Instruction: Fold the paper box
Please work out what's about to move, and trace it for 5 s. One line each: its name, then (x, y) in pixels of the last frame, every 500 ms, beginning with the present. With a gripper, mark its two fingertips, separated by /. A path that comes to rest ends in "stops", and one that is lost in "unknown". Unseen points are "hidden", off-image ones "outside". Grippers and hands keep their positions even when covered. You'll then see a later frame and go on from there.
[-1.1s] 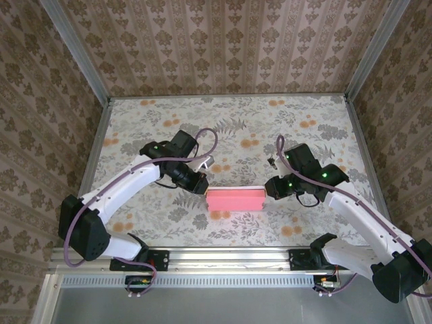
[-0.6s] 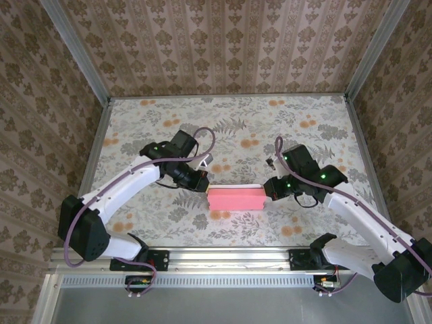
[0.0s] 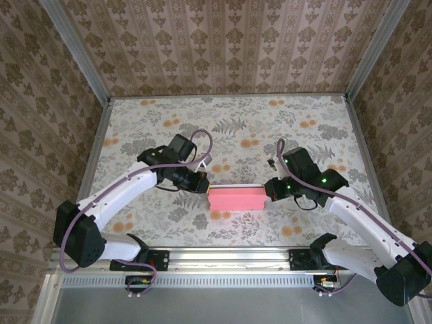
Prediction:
robot's left gripper: (207, 190)/(208, 190) (207, 190)/(207, 190) (207, 192)/(207, 192) (208, 193)/(208, 193) (208, 193)/(208, 193) (208, 193)/(208, 193) (209, 194)/(209, 194) (207, 195)/(211, 196) (218, 189)/(221, 191) stops
robot's right gripper: (265, 189)/(266, 189) (269, 188)/(269, 188) (269, 189)/(269, 189) (267, 190)/(268, 190) (268, 191)/(268, 191) (270, 195)/(272, 195) (259, 181)/(260, 181) (259, 187)/(260, 187) (259, 187)/(259, 187) (259, 188)/(259, 188) (256, 186)/(263, 184)

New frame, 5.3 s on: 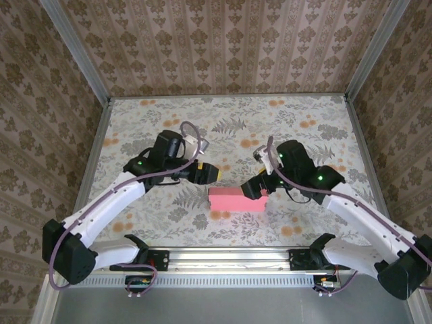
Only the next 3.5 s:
pink paper box: (237, 199) (237, 200) (238, 199) (239, 183) (241, 178) stops
robot's left gripper: (209, 170)/(220, 174) (183, 161)/(201, 166) (180, 161)/(198, 167) (177, 164)/(196, 169) (173, 163)/(193, 168) (156, 156)/(178, 157) (134, 146)/(157, 145) (134, 138)/(157, 140)
robot's right gripper: (242, 186)/(259, 173) (233, 202)/(243, 184) (235, 203)/(239, 193) (241, 178)/(245, 173) (235, 177)/(240, 168) (218, 187)/(233, 169) (271, 147)/(296, 144) (291, 152)/(315, 153)

